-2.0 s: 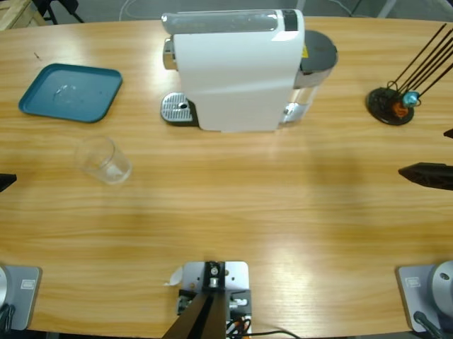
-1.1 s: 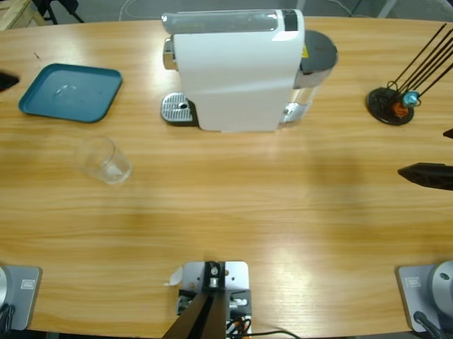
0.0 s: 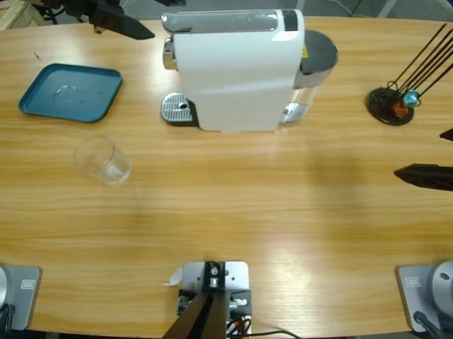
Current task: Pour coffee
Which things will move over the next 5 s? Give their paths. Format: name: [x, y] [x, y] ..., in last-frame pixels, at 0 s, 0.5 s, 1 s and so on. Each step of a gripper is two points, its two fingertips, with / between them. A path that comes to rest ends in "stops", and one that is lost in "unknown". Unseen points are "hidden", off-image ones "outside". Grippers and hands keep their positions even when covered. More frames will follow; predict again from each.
silver coffee machine lever: [219, 22] [219, 22] [219, 22] [229, 19] [268, 8] stops
left gripper: [155, 36]/[185, 3] [167, 33]/[186, 11] [161, 28]/[178, 8] [167, 24]/[169, 18] outside outside [69, 122]/[29, 81] [70, 122]/[29, 85] [69, 121]/[28, 86] [69, 120]/[27, 86] [72, 112]/[29, 80]
right gripper: [394, 172]/[439, 136] [394, 172]/[440, 136] [394, 172]/[440, 136] [394, 171]/[440, 135] [397, 164]/[443, 129] [407, 119]/[449, 96] [394, 109]/[426, 96] [390, 103]/[418, 97] [395, 102]/[420, 98] [399, 102]/[420, 98] [403, 104]/[419, 98]

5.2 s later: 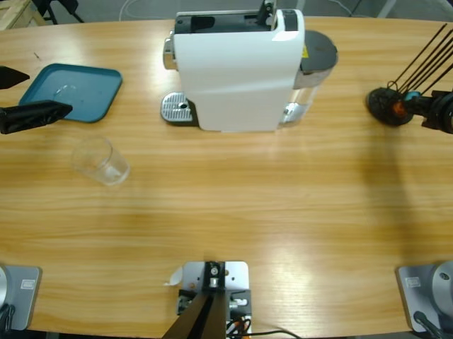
blue coffee capsule: [412, 99] [415, 93] [419, 87] [446, 61] hidden hidden [160, 14] [180, 7] [191, 4] [195, 18] hidden
left gripper: [73, 107]/[30, 77] [75, 108]/[33, 79] [77, 109]/[35, 81] [82, 113]/[41, 83] [88, 117]/[47, 85] [86, 117]/[44, 84] [81, 119]/[40, 85] [83, 130]/[42, 96] [82, 131]/[42, 97] [82, 131]/[42, 97] [82, 135]/[42, 101]
right gripper: [404, 105]/[419, 98] [408, 99]/[423, 92] [411, 94]/[426, 86] [438, 70]/[452, 60] outside [297, 7]/[306, 1] [171, 27]/[176, 6] [190, 18]/[193, 1] [200, 14]/[202, 0] [204, 31]/[206, 11] [202, 35]/[208, 5]

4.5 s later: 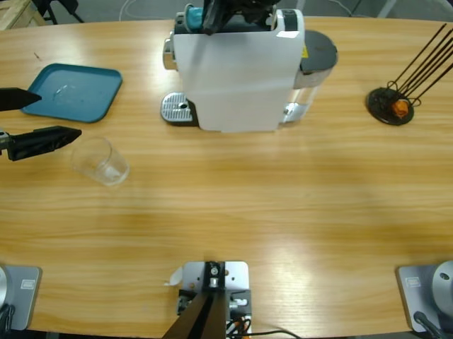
silver coffee machine lever: [269, 8] [269, 8] [269, 8] [269, 8] [267, 8] [258, 8] [248, 7] [229, 13] [218, 20] stops
left gripper: [82, 131]/[42, 97] [82, 135]/[42, 101] [81, 138]/[42, 105] [78, 139]/[39, 105] [76, 141]/[37, 107] [74, 145]/[36, 111] [73, 149]/[36, 114] [73, 150]/[35, 115] [73, 150]/[35, 115] [66, 140]/[25, 113] [76, 150]/[32, 133]
right gripper: [204, 31]/[206, 11] [202, 35]/[208, 5] [201, 38]/[210, 0] outside outside outside outside outside [178, 38]/[181, 9] [161, 21]/[187, 2] [201, 87]/[236, 58]

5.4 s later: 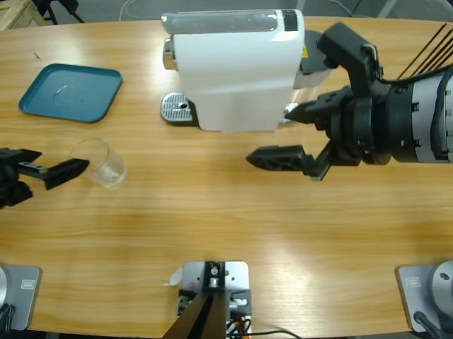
clear glass cup: [99, 162] [100, 162] [97, 160] [97, 150] [124, 107] [151, 94] [167, 92] stops
left gripper: [89, 162]/[42, 153] [120, 165]/[77, 157] [120, 164]/[84, 150] [119, 158]/[91, 133] [138, 119]/[123, 90] [162, 106]/[153, 76] [178, 103]/[169, 72] [172, 99]/[160, 70] [128, 90]/[106, 69] [83, 81]/[53, 68] [69, 107]/[36, 88]
right gripper: [246, 158]/[284, 117] [244, 161]/[281, 122] [248, 159]/[285, 121] [260, 155]/[297, 116] [280, 146]/[318, 108] [282, 133]/[322, 96] [280, 132]/[319, 97] [283, 125]/[324, 91] [287, 108]/[331, 76] [291, 92]/[337, 60] outside

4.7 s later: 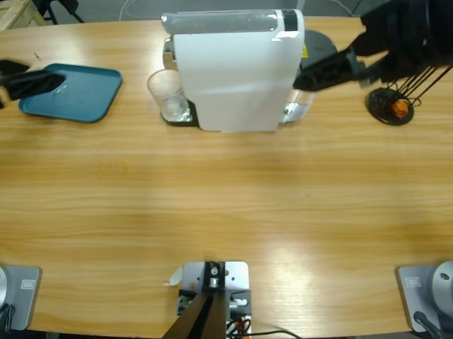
left gripper: [66, 78]/[31, 67] [71, 126]/[39, 102] [86, 111]/[52, 88] [91, 109]/[57, 85] [96, 107]/[62, 84] [100, 106]/[66, 83] [101, 106]/[67, 83] [102, 107]/[68, 84] [103, 105]/[69, 82] stops
right gripper: [293, 85]/[340, 54] outside outside outside outside [287, 9]/[292, 3] [287, 9]/[292, 3] outside outside outside outside

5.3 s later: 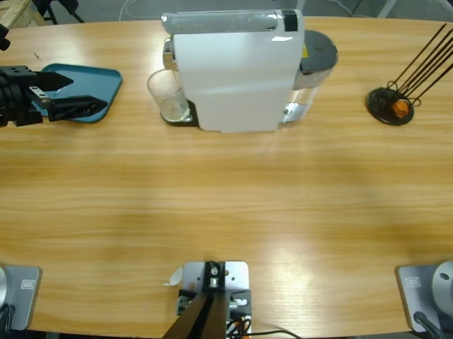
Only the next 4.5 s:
left gripper: [108, 104]/[74, 81] [114, 104]/[80, 83] [115, 106]/[82, 84] [116, 115]/[84, 92] [116, 124]/[86, 100] [115, 124]/[85, 100] [117, 127]/[87, 102] [118, 129]/[88, 102] [118, 130]/[89, 102] [122, 129]/[97, 94]
right gripper: outside [275, 3]/[285, 0] [277, 14]/[294, 2] [289, 79]/[335, 30] [307, 147]/[347, 107] [310, 141]/[350, 103] [311, 149]/[350, 111] [311, 154]/[349, 117] [311, 158]/[349, 122] [311, 162]/[349, 126]

